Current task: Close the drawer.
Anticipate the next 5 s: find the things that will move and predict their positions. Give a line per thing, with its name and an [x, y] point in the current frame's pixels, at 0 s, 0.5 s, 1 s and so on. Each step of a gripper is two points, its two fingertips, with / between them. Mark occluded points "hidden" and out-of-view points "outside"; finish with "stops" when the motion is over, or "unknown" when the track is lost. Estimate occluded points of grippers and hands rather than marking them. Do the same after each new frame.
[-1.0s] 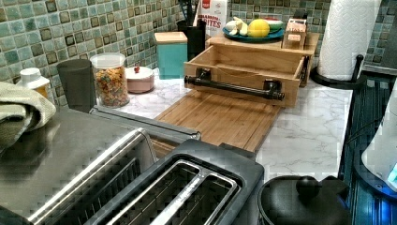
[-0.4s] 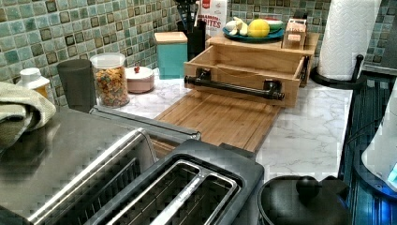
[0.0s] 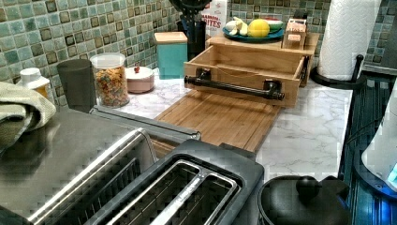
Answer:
wooden drawer with black handle: [246, 73] [246, 73] [246, 73] [246, 73] [246, 73] [247, 72] [248, 71] [253, 65] [258, 59] [261, 56] [261, 56]
black robot gripper: [190, 43]/[194, 43] [193, 58]/[197, 58] [196, 74]/[200, 74] [200, 88]/[203, 89] [205, 100]/[209, 100] [213, 103]/[217, 104] [222, 101]/[225, 102] [223, 96]/[227, 96] [232, 80]/[235, 80] [234, 73]/[238, 73] [234, 73]/[238, 73]

